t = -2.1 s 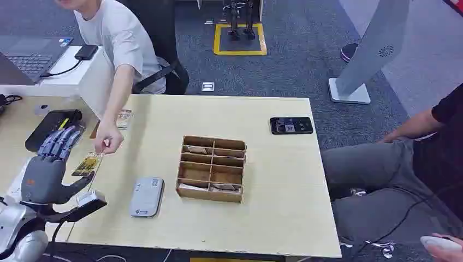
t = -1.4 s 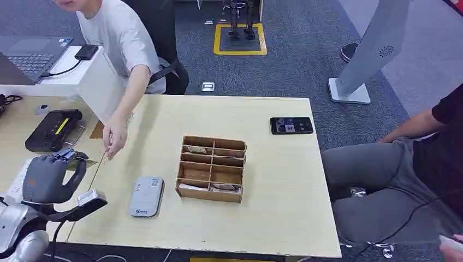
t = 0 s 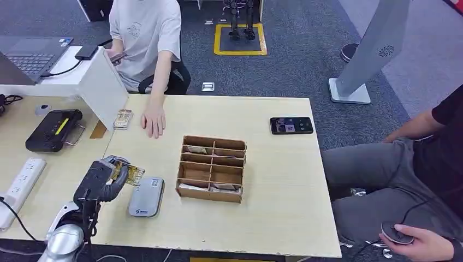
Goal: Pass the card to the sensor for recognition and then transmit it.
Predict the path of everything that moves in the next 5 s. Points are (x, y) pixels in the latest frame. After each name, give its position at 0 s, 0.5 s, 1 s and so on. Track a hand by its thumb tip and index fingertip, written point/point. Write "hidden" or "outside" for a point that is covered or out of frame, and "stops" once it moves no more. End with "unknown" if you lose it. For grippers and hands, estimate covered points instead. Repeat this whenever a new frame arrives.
yellow card: (130, 174) (131, 172) (131, 177) (133, 187) (134, 193) (136, 199) (128, 179) (105, 131) (101, 115) (102, 107) (103, 99)
dark slim smartphone: (114, 59) (116, 61) (111, 49) (109, 41) (111, 43) (116, 55) (120, 66) hidden hidden hidden hidden
round wired controller: (397, 232) (391, 238) (387, 243) (385, 244) (383, 245) (401, 236) (428, 210) (438, 182) (434, 177) (427, 178) (420, 179)
robot hand: (125, 166)/(129, 162) (126, 165)/(130, 161) (127, 170)/(130, 166) (129, 179)/(132, 176) (131, 186)/(133, 183) (134, 192)/(135, 189) (123, 173)/(126, 169) (96, 127)/(100, 121) (94, 113)/(98, 107) (98, 108)/(103, 101) (102, 102)/(107, 95)
middle human hand: (143, 127)/(150, 137) (139, 129)/(148, 140) (138, 129)/(148, 140) (138, 129)/(148, 139) (139, 129)/(148, 139) (140, 129)/(149, 139) (143, 126)/(150, 136) (148, 121)/(150, 129) (139, 112)/(139, 120) (126, 103)/(125, 111) (113, 94)/(111, 102)
human hand on the left: (114, 54)/(109, 56) (114, 53)/(109, 55) (108, 42)/(104, 45) (104, 33)/(102, 41) (105, 35)/(102, 43) (110, 48)/(108, 53) (116, 58)/(114, 63) outside outside outside outside
human hand on the right: (395, 227)/(380, 235) (388, 234)/(375, 242) (383, 238)/(372, 247) (381, 240)/(371, 248) (379, 241)/(370, 249) (400, 230)/(383, 236) (426, 203)/(406, 211) (427, 178)/(416, 193) (421, 174)/(413, 189) (412, 176)/(406, 188) (404, 177)/(399, 187)

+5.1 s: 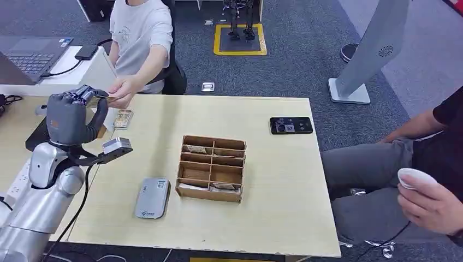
yellow card: (103, 98) (114, 103) (124, 108) (129, 106) (129, 107) (126, 110) (124, 113) stops
dark slim smartphone: hidden hidden (90, 42) (88, 29) (88, 23) (88, 23) (87, 27) (86, 32) (91, 37) (96, 35) (96, 32)
round wired controller: (418, 179) hidden hidden (462, 159) (440, 159) (419, 157) (412, 156) (407, 156) (403, 156) (401, 152) (397, 153)
robot hand: (103, 101)/(108, 94) (120, 120)/(114, 94) (136, 139)/(120, 94) (165, 197)/(168, 149) (181, 236)/(197, 191) (191, 236)/(208, 195) (202, 230)/(217, 188) (209, 228)/(222, 185) (210, 224)/(222, 182) (211, 221)/(223, 179) (213, 221)/(224, 178)
middle human hand: (110, 92)/(108, 100) (122, 98)/(118, 104) (134, 103)/(129, 109) (139, 103)/(132, 109) (133, 106)/(129, 113) (127, 111)/(128, 120) (124, 115)/(127, 124) (121, 118)/(124, 127) (122, 119)/(126, 127) (127, 115)/(127, 126) (128, 117)/(127, 129)
human hand on the left: outside outside (88, 34)/(87, 40) (88, 23)/(82, 30) (87, 18)/(79, 26) (87, 18)/(80, 26) (86, 20)/(79, 28) (86, 25)/(79, 33) (93, 30)/(86, 38) (91, 28)/(87, 37) (90, 25)/(87, 34)
human hand on the right: (402, 177)/(398, 187) (429, 171)/(425, 181) (456, 165)/(452, 176) (459, 157)/(450, 162) (437, 155)/(425, 157) (418, 155)/(406, 156) (411, 153)/(399, 155) (406, 153)/(394, 156) (403, 153)/(391, 155) (400, 150)/(388, 152) (397, 150)/(384, 152)

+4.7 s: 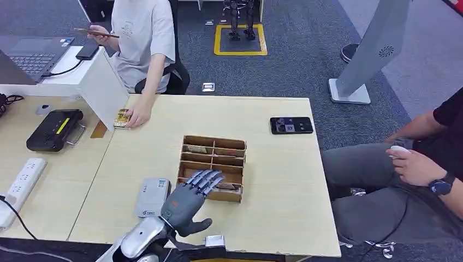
round wired controller: (399, 152) (395, 153) (394, 154) (395, 151) (392, 149) (386, 151) (379, 151) (375, 151) (378, 151) (380, 153) (382, 154)
robot hand: (212, 221)/(224, 178) (213, 221)/(224, 178) (213, 219)/(224, 175) (213, 217)/(223, 173) (216, 217)/(225, 171) (219, 217)/(228, 171) (221, 219)/(229, 172) (218, 212)/(221, 166) (213, 200)/(218, 156) (214, 201)/(220, 157) (215, 203)/(221, 159)
middle human hand: (126, 114)/(126, 126) (129, 118)/(128, 130) (128, 118)/(127, 127) (123, 109)/(126, 124) (116, 116)/(114, 127) (116, 117)/(115, 128) (116, 115)/(118, 122) stops
human hand on the right: (399, 150)/(386, 151) (396, 151)/(383, 153) (395, 151)/(381, 153) (396, 149)/(382, 151) (395, 146)/(380, 148) (390, 146)/(375, 149) (383, 148)/(367, 151) (381, 149)/(363, 152) (383, 149)/(366, 151) (385, 150)/(368, 152) (387, 151)/(370, 153)

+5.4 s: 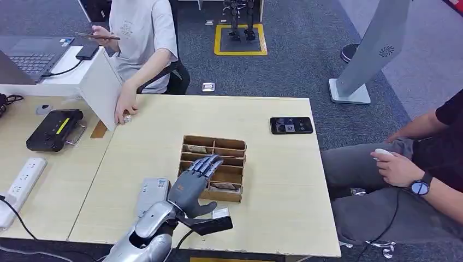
dark slim smartphone: (98, 36) (99, 36) (100, 35) (103, 42) (104, 44) (103, 43) (102, 45) stops
round wired controller: (383, 155) (385, 154) (386, 153) (389, 156) (389, 157) (391, 158) (389, 157) (392, 155) (395, 153) (391, 151) (386, 151)
robot hand: (216, 204)/(223, 161) (217, 203)/(222, 159) (218, 202)/(221, 156) (218, 203)/(221, 157) (218, 204)/(222, 159) (216, 208)/(221, 164) (213, 210)/(220, 166) (212, 210)/(221, 168) (212, 212)/(223, 171) (216, 219)/(227, 178) (220, 219)/(231, 177)
middle human hand: (117, 114)/(117, 123) (118, 114)/(117, 123) (119, 114)/(117, 123) (120, 112)/(118, 122) (120, 113)/(116, 123) (119, 112)/(116, 124) (119, 113)/(116, 124) (120, 111)/(115, 122) (122, 110)/(113, 121) (123, 105)/(112, 117) (126, 110)/(118, 120)
human hand on the left: (93, 28)/(89, 38) (94, 28)/(90, 38) (95, 28)/(90, 38) (99, 35)/(97, 43) (102, 36)/(99, 44) (100, 35)/(98, 43) stops
human hand on the right: (389, 152)/(371, 154) (390, 151)/(372, 153) (391, 151)/(373, 151) (394, 152)/(376, 154) (395, 154)/(376, 155) (396, 156)/(378, 156) (395, 156)/(376, 156) (397, 154)/(380, 154) (399, 152)/(383, 152) (396, 150)/(379, 150) (392, 148)/(374, 149)

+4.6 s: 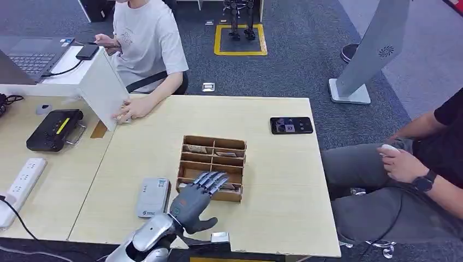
dark slim smartphone: (99, 45) (99, 44) (99, 43) (98, 41) (98, 42) (98, 43) (99, 43) (100, 44) (103, 46) (107, 49) (110, 55)
round wired controller: (390, 151) (385, 151) (381, 150) (378, 150) (375, 151) (369, 150) (369, 150) (368, 150) (370, 151) (372, 153) (373, 155)
robot hand: (216, 220)/(227, 179) (221, 219)/(232, 177) (223, 219)/(234, 176) (223, 219)/(234, 176) (227, 215)/(235, 172) (229, 214)/(236, 169) (228, 211)/(235, 166) (228, 207)/(233, 165) (226, 202)/(229, 172) (225, 196)/(226, 180) (225, 192)/(227, 185)
middle human hand: (124, 103)/(112, 117) (127, 111)/(120, 121) (126, 113)/(120, 122) (127, 114)/(120, 123) (126, 114)/(119, 122) (128, 113)/(122, 121) (128, 112)/(123, 120) (128, 110)/(122, 119) (128, 102)/(119, 116) stops
human hand on the left: (96, 36)/(95, 44) (99, 35)/(95, 43) (100, 34)/(95, 41) (99, 33)/(95, 41) (98, 33)/(95, 41) (98, 34)/(95, 42) (96, 34)/(95, 42) (96, 35)/(96, 43) (98, 37)/(96, 45) (100, 40)/(99, 47) (103, 45)/(103, 52)
human hand on the right: (395, 149)/(378, 149) (391, 148)/(373, 149) (387, 147)/(370, 149) (384, 148)/(367, 149) (380, 148)/(364, 150) (375, 146)/(359, 148) (375, 146)/(358, 149) (374, 146)/(358, 149) (375, 147)/(360, 151) (376, 149)/(362, 153) (411, 146)/(401, 154)

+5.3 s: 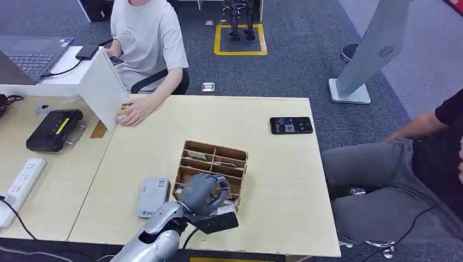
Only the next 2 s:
brown picture card: (221, 194) (139, 126) (78, 80) (73, 83) (92, 97)
robot hand: (225, 193)/(227, 186) (133, 122)/(141, 116) (70, 75)/(80, 69) (74, 79)/(80, 73) (95, 95)/(101, 89)
middle human hand: (128, 102)/(118, 115) (140, 94)/(134, 102) (131, 82)/(127, 95) (105, 79)/(101, 98) (102, 92)/(98, 103)
human hand on the right: (462, 140)/(459, 153) outside outside (437, 175)/(418, 182) (441, 180)/(423, 186)

